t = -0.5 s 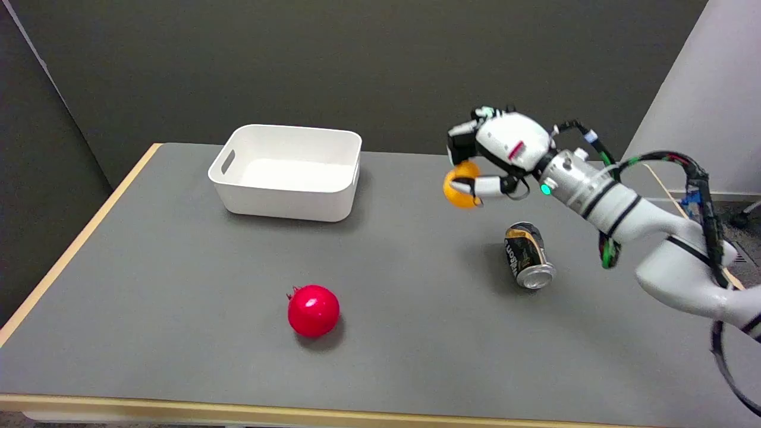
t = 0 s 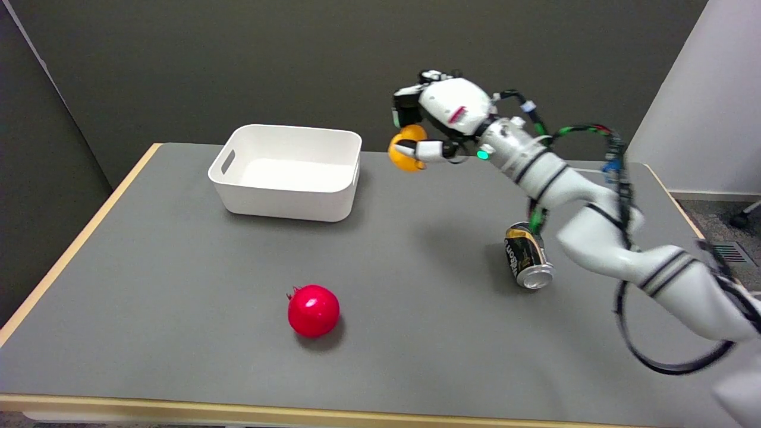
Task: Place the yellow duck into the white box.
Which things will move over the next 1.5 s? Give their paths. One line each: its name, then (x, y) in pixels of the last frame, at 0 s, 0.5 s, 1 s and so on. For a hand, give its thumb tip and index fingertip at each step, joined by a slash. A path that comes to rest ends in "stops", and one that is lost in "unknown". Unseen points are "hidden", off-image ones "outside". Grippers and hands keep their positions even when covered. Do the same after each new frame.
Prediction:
yellow duck: (408, 147) (332, 150) (309, 155) (319, 162)
white robot hand: (396, 146)/(402, 128) (317, 147)/(323, 131) (292, 153)/(296, 135) (302, 162)/(304, 144)

